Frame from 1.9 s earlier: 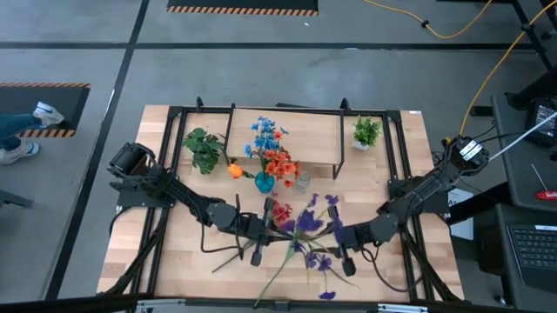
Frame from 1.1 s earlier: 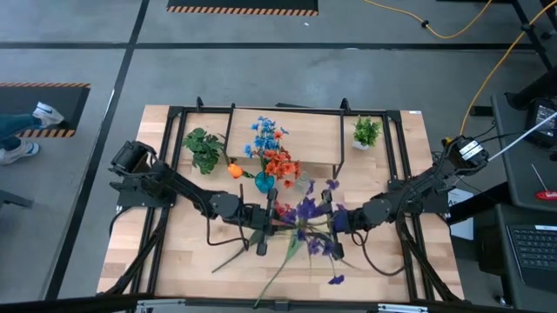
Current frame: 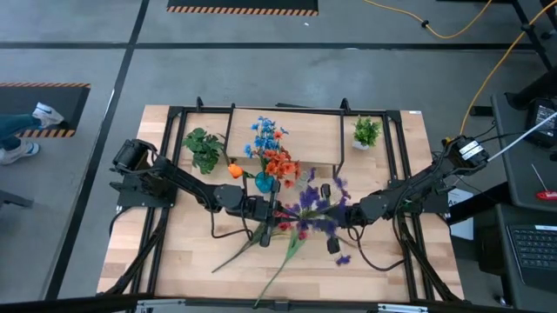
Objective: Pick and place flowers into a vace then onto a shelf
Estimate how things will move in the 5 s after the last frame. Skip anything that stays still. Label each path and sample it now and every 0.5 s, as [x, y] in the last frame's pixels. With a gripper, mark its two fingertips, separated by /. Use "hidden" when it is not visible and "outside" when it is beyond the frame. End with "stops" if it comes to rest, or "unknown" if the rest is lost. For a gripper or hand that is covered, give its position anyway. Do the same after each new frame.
purple flower bunch: [315, 211] [319, 216] [332, 198] [346, 168] [335, 161] [323, 154] [318, 152] [316, 154] [310, 158] [304, 159] [303, 160]
clear glass vase: [302, 182] [302, 182] [302, 182] [302, 182] [302, 182] [303, 182] [303, 183] [304, 183] [310, 183] stops
robot's left gripper: [302, 217]/[302, 217] [297, 220]/[297, 227] [280, 236]/[280, 241] [274, 243]/[274, 243] stops
robot's right gripper: [299, 221]/[299, 221] [300, 226]/[300, 225] [314, 204]/[314, 204] [321, 182]/[321, 182] [316, 166]/[316, 166] [313, 167]/[313, 167] [310, 170]/[310, 170] [310, 172]/[310, 172] [311, 176]/[312, 175] [310, 178]/[312, 171] [317, 175]/[318, 167]

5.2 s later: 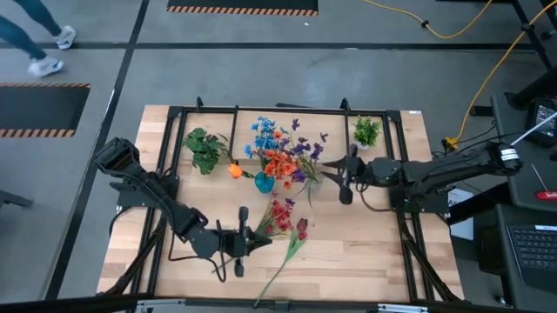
robot's left gripper: [272, 240]/[272, 241] [268, 241]/[268, 241] [254, 243]/[254, 243] [252, 245]/[253, 247] [250, 242]/[254, 251] [243, 248]/[248, 256] [243, 246]/[247, 252] [239, 249]/[242, 254] [236, 252]/[237, 253] [234, 239]/[234, 239] [242, 238]/[242, 239]
robot's right gripper: [322, 173]/[323, 165] [329, 193]/[329, 192] [328, 201]/[328, 200] [328, 202]/[328, 201] [327, 203]/[327, 202] stops

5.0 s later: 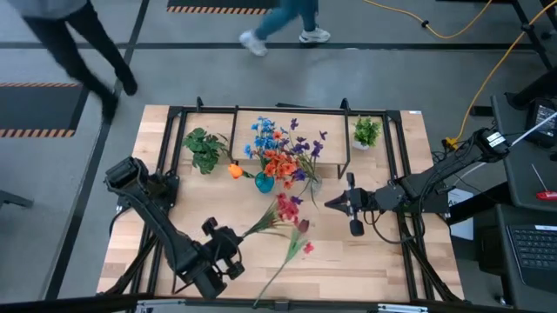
pink-red flower bunch: [273, 220] [298, 241] [320, 245] [322, 238] [323, 235] [323, 234] [325, 226] [326, 226] [327, 226] [330, 222] [339, 203]
robot's left gripper: [242, 238]/[242, 239] [263, 245]/[263, 245] [292, 243]/[292, 244] [302, 237]/[302, 237] [305, 231]/[305, 231] [307, 229]/[307, 229] [308, 225]/[308, 226] [308, 223]/[308, 224] [309, 220]/[308, 221] [307, 224]/[305, 230] [295, 232]/[294, 235]
robot's right gripper: [325, 206]/[325, 205] [325, 222]/[325, 221] [327, 239]/[326, 238] [326, 239]/[325, 238] [320, 234]/[319, 229] [316, 230]/[313, 219] [306, 227]/[304, 217] [306, 228]/[304, 218] [305, 223]/[305, 222] [307, 223]/[307, 223] [319, 206]/[319, 206]

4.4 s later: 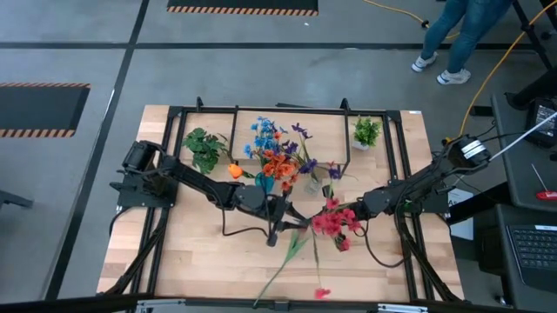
pink-red flower bunch: [328, 225] [337, 207] [346, 189] [340, 181] [334, 173] [337, 168] [342, 164] [343, 168] [340, 167] [334, 162] [328, 157]
robot's left gripper: [308, 223]/[306, 228] [298, 227]/[297, 232] [288, 238]/[288, 238] stops
robot's right gripper: [306, 223]/[305, 223] [317, 213]/[317, 213] [326, 191]/[326, 191] [324, 178]/[324, 178] [322, 178]/[322, 178] [321, 178]/[321, 178] [324, 174]/[324, 174] [324, 175]/[325, 172] [323, 177]/[325, 169] [318, 172]/[322, 164] [319, 172]/[322, 164]

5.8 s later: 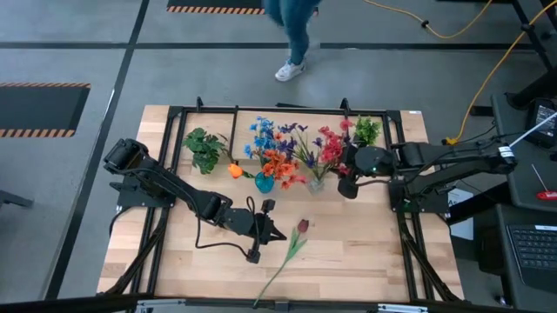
dark red tulip: [287, 257] [287, 257] [287, 257] [287, 257] [287, 257] [287, 257] [287, 257] [287, 257] [285, 255] [281, 250] [279, 245]
robot's left gripper: [287, 238]/[287, 239] [287, 238]/[287, 239] [286, 238]/[286, 238] [282, 227]/[283, 232] [277, 235]/[277, 240] [280, 241]/[282, 247] [286, 255]/[288, 261] [284, 263]/[286, 268] [281, 260]/[283, 265] [273, 255]/[273, 256] [262, 243]/[262, 243]
robot's right gripper: [329, 170]/[332, 162] [328, 176]/[330, 168] [337, 178]/[339, 170] [330, 196]/[330, 195] [328, 199]/[328, 199] [327, 199]/[327, 198] stops

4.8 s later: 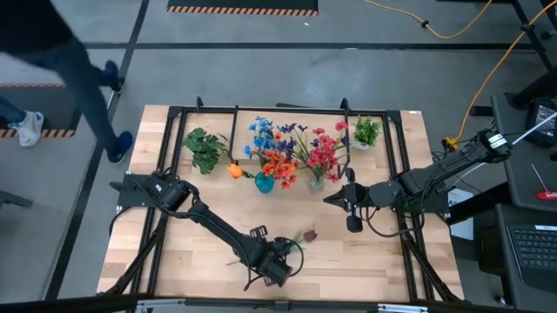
dark red tulip: [279, 247] [278, 243] [277, 238] [282, 234] [292, 220] [293, 222] [296, 209] stops
robot's left gripper: [269, 253]/[269, 253] [260, 238]/[260, 238] [265, 241]/[265, 241] [275, 236]/[275, 237] [285, 223]/[285, 223] [286, 223]/[286, 223] [289, 212]/[289, 213] [290, 212]/[290, 212] [292, 204]/[292, 204] [292, 205]/[292, 206] [291, 209]/[291, 211]
robot's right gripper: [324, 202]/[324, 201] [324, 202]/[324, 201] [326, 207]/[326, 206] [324, 210]/[324, 209] [306, 218]/[305, 217] [297, 219]/[297, 218] [298, 221]/[297, 215] [295, 213]/[293, 201] [292, 215]/[290, 204] [292, 212]/[291, 208] [291, 211]/[291, 211]

